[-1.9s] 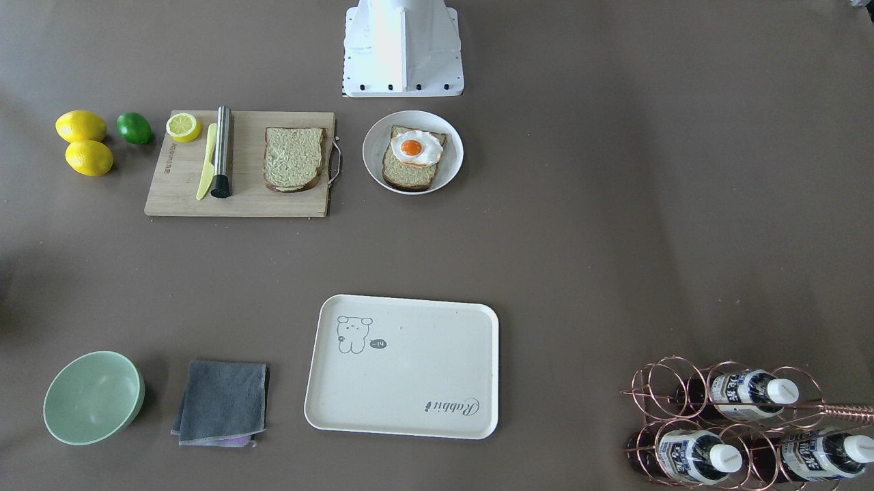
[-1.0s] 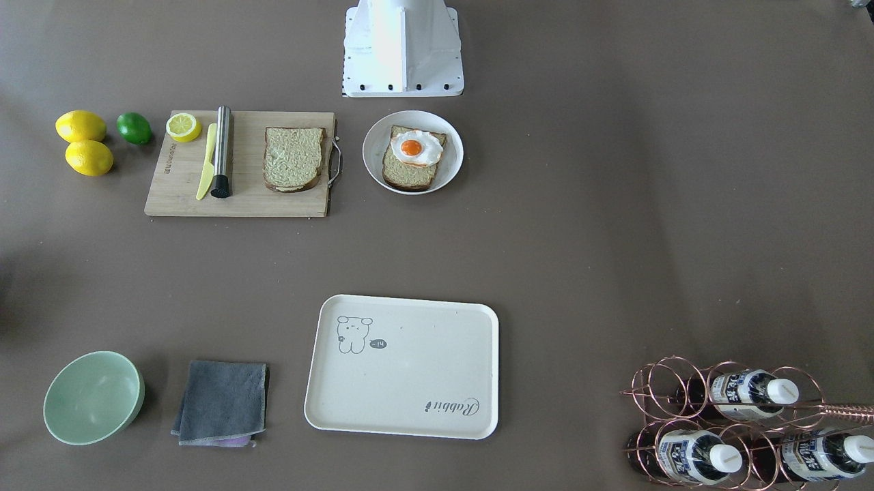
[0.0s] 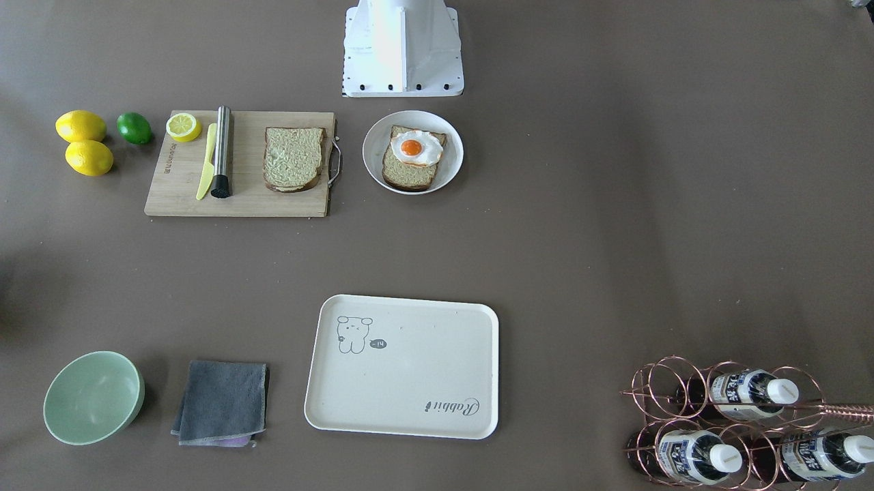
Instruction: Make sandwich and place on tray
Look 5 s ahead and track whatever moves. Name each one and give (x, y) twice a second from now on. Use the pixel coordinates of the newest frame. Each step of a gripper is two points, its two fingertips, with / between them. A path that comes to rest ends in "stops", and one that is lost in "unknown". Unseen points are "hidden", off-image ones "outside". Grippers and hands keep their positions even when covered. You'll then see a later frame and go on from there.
robot's left gripper: outside/(864, 171) outside/(852, 188) outside/(834, 191) (823, 192)/(775, 164) (721, 200)/(668, 175) (610, 188)/(559, 166) (562, 179)/(512, 158) (559, 179)/(509, 158) stops
robot's right gripper: outside outside outside (16, 203)/outside (102, 195)/(51, 202) (177, 154)/(131, 157) (242, 135)/(199, 134) (276, 129)/(243, 132) (280, 138)/(253, 142) stops

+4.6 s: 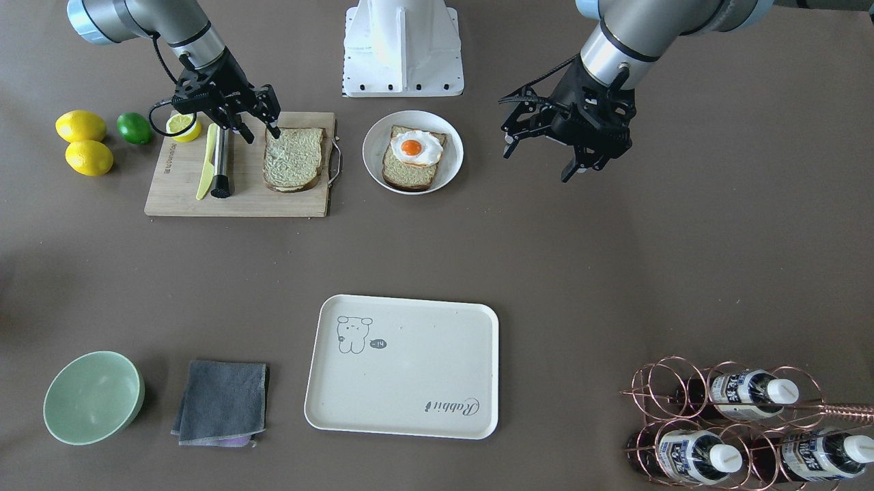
plain bread slice: (294, 158) (294, 158) (294, 158) (294, 158) (301, 150) (315, 142) (353, 139) (391, 135) (409, 136) (410, 141) (412, 147)
robot's right gripper: (278, 137)/(253, 142) (278, 138)/(256, 143) (281, 136)/(261, 141) (279, 138)/(268, 140) (277, 131)/(273, 132) (290, 122)/(288, 123) (359, 113)/(356, 113) (391, 104)/(388, 104) (397, 106)/(394, 106) (396, 112)/(393, 112) (396, 116)/(392, 116)

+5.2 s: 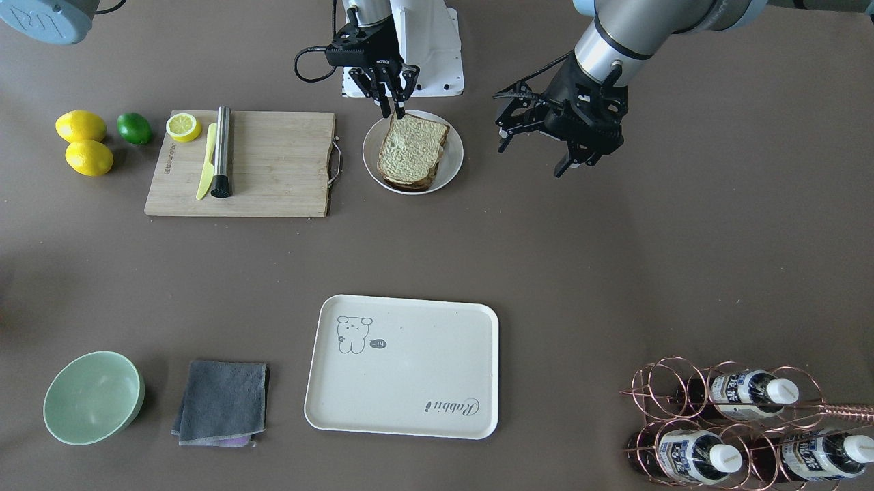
robot's left gripper: (552, 171)/(503, 149) (550, 170)/(501, 148) (535, 164)/(487, 143) (523, 168)/(477, 149) (514, 173)/(470, 154) (506, 170)/(467, 154) (493, 175)/(457, 161) (482, 170)/(458, 161) (469, 157)/(449, 150) (460, 152)/(449, 148) (460, 153)/(449, 149)
robot's right gripper: (400, 117)/(388, 116) (408, 116)/(372, 115) (360, 149)/(315, 141) (260, 183)/(208, 176) (83, 193)/(17, 197) outside outside outside stops

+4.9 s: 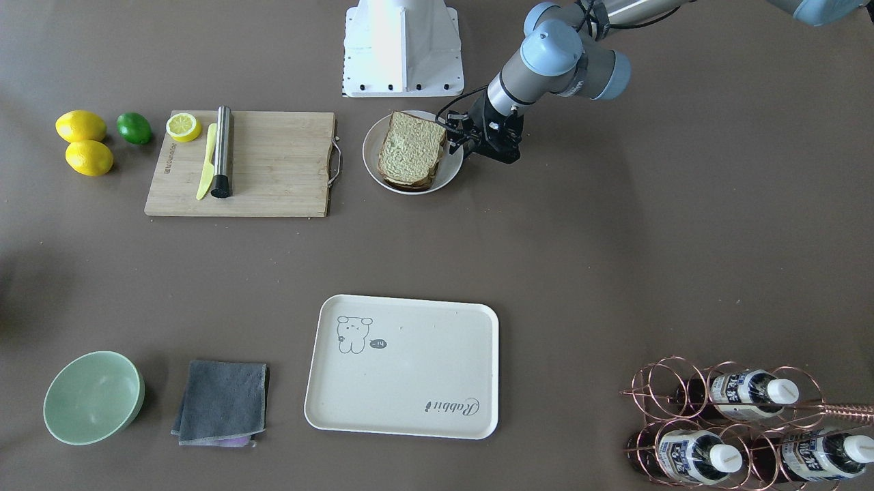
plain bread slice: (412, 149) (411, 148) (409, 147) (407, 160) (405, 205) (402, 250) (397, 301) (389, 362) (383, 373) stops
round white plate: (412, 151) (411, 151) (410, 150) (409, 164) (406, 208) (403, 252) (400, 301) (394, 360) (394, 370) stops
bread slice with egg topping: (414, 158) (412, 157) (411, 156) (409, 170) (407, 215) (404, 260) (401, 309) (396, 369) (394, 378) stops
robot's left gripper: (460, 153)/(449, 149) (461, 155)/(450, 151) (456, 154)/(455, 153) (458, 156)/(456, 156) (468, 173)/(467, 173) (470, 224)/(469, 224) (461, 292)/(460, 292) (459, 345)/(458, 345) (459, 354)/(456, 354) (466, 355)/(444, 354) (508, 314)/(457, 308)

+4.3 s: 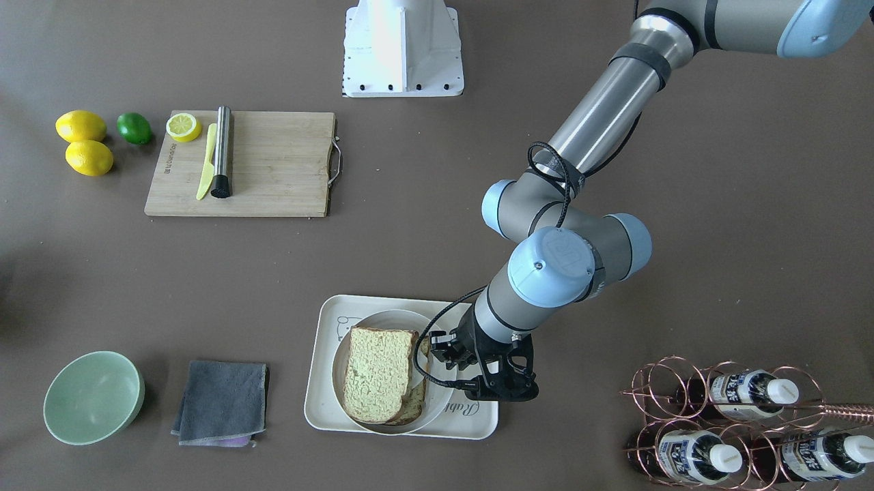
robot's left gripper: (462, 355)/(450, 355) (489, 343)/(442, 337) (555, 257)/(505, 247) (728, 216)/(669, 200) outside outside outside outside outside outside outside

